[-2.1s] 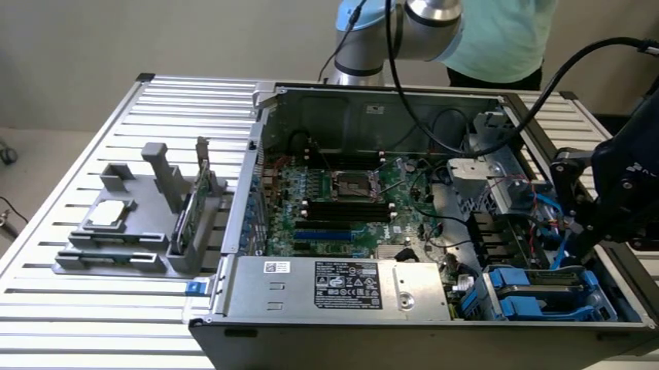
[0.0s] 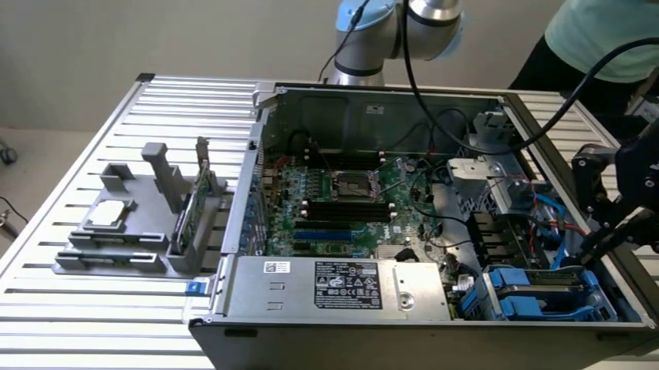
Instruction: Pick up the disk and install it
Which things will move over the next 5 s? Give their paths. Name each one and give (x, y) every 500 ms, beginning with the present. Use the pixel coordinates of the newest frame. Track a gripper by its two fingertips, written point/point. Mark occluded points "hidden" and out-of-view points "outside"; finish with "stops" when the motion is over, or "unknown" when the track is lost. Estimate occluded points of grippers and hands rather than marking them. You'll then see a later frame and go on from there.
gripper: (589, 253)/(586, 250) (598, 258)/(584, 249) (597, 264)/(583, 255) (595, 272)/(581, 263) (590, 275)/(577, 266) (587, 275)/(574, 266) (588, 275)/(575, 266) (587, 274)/(574, 265) (585, 273)/(573, 264) stops

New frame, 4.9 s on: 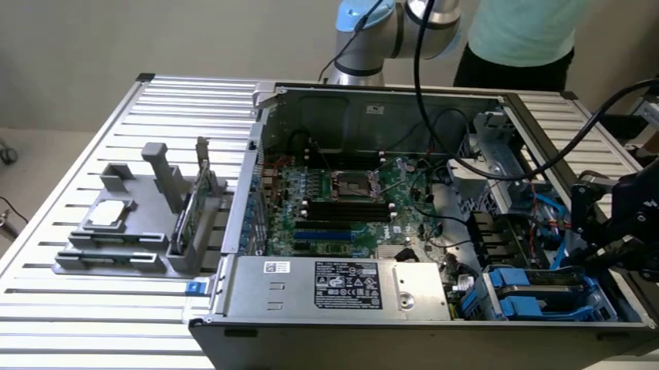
gripper: (583, 271)/(570, 262) (581, 270)/(569, 261) (582, 269)/(570, 260) (583, 267)/(571, 258) (583, 266)/(570, 257) (582, 264)/(570, 254) (577, 260)/(565, 251) (575, 258)/(563, 248) (579, 260)/(556, 241) (577, 262)/(554, 243) (585, 269)/(561, 248)

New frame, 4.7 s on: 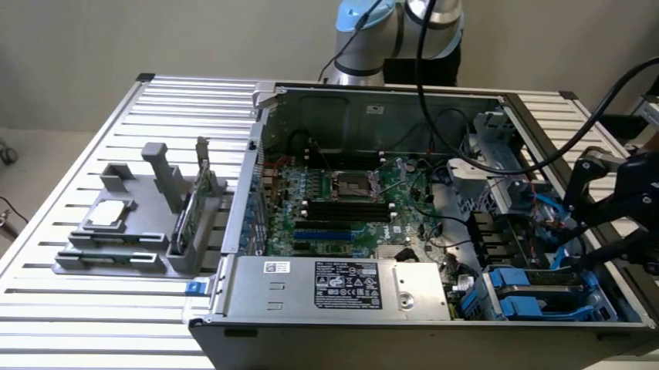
gripper: (581, 264)/(558, 244) (587, 272)/(563, 252) (586, 278)/(562, 257) (583, 281)/(560, 260) (577, 278)/(562, 264) (578, 280)/(564, 266) (579, 281)/(565, 265) (578, 281)/(564, 265) (579, 280)/(566, 264) (579, 279)/(568, 265) (576, 275)/(572, 269)

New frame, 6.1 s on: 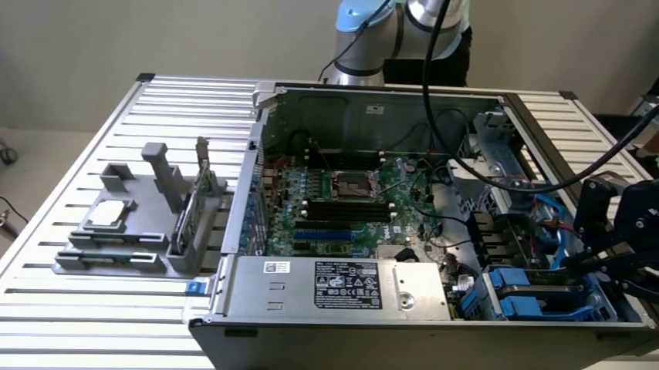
gripper: (570, 272)/(566, 267) (565, 272)/(561, 267) (559, 272)/(556, 266) (557, 271)/(554, 265) (559, 274)/(556, 268) (562, 283)/(559, 277) (566, 291)/(562, 285) (566, 295)/(562, 289) (563, 288)/(559, 282) (556, 275)/(553, 269) (556, 273)/(553, 267)

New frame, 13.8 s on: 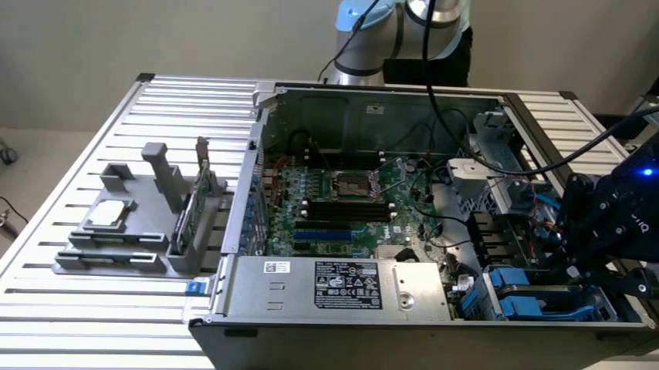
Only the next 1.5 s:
gripper: (550, 278)/(547, 273) (553, 278)/(549, 269) (566, 270)/(560, 257) (577, 259)/(571, 245)

